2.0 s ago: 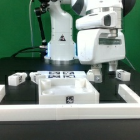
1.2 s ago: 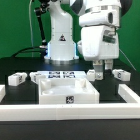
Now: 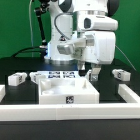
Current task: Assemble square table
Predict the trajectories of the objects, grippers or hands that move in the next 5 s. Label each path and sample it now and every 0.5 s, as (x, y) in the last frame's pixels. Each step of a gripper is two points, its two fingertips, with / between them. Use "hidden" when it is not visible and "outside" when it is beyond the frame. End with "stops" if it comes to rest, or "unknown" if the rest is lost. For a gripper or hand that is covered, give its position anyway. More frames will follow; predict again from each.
white square tabletop: (68, 91) (68, 91) (68, 91) (68, 91) (68, 91) (68, 91) (68, 91) (65, 91) (73, 92) (82, 94) (90, 95)
gripper: (92, 80)/(82, 76) (84, 80)/(75, 76) (80, 79)/(73, 75) (77, 80)/(72, 75) (68, 80)/(64, 76) (71, 86)/(68, 81) (71, 86)/(70, 83) (69, 85)/(69, 84) (74, 85)/(74, 84) (85, 87)/(85, 86) (92, 90)/(92, 89)

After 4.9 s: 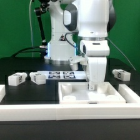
white square tabletop: (89, 95) (93, 95) (97, 96) (98, 96) stops
gripper: (91, 89)/(91, 89) (99, 90)/(99, 89) (100, 91)/(98, 89) (97, 88)/(94, 82) (107, 73)/(105, 69) (108, 73)/(106, 69) (111, 71)/(119, 68) (114, 70)/(128, 68) (120, 70)/(133, 68) (124, 70)/(136, 67) (119, 72)/(132, 70)

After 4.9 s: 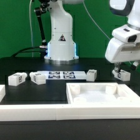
gripper: (120, 71)/(133, 69) (120, 73)/(133, 70) (121, 74)/(134, 71) (121, 73)/(135, 72) (121, 74)/(135, 72) (122, 75)/(136, 73) (120, 76)/(134, 74) (120, 77)/(134, 75) (117, 76)/(131, 75) (118, 78)/(133, 77) (119, 78)/(130, 77)

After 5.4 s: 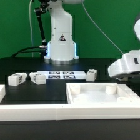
white table leg: (121, 75) (117, 66) (113, 59) (112, 59) (110, 60) (108, 60) (108, 60) (107, 56) (106, 56) (109, 61) (114, 67)
gripper: (122, 78)/(128, 77) (120, 72)/(127, 71) (115, 62)/(123, 60) (117, 62)/(124, 60) (111, 51)/(119, 50) (107, 52)/(115, 51) (108, 55)/(115, 53) (107, 49)/(115, 48) (106, 49)/(114, 48) (104, 49)/(114, 48) (110, 56)/(120, 55)

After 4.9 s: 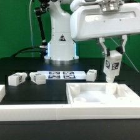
white table leg: (112, 66) (118, 70) (120, 69) (121, 70) (121, 72) (122, 74) (123, 76) (125, 79) (124, 80) (124, 82) (124, 85)
gripper: (107, 55)/(117, 53) (114, 59)/(124, 58) (115, 58)/(125, 57) (116, 56)/(126, 55) (115, 58)/(125, 57) (116, 61)/(127, 60) (118, 63)/(129, 62) (120, 64)/(130, 64) (120, 66)/(130, 66) (120, 68)/(130, 67) (120, 72)/(130, 71)

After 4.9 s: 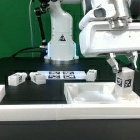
gripper: (120, 71)/(130, 70) (121, 72)/(131, 72) (121, 72)/(131, 72) (119, 73)/(129, 73) (115, 74)/(133, 73) (113, 73)/(135, 72) (115, 68)/(137, 67) (120, 72)/outside (118, 72)/(138, 66) (117, 72)/(139, 67) (117, 73)/(139, 68)

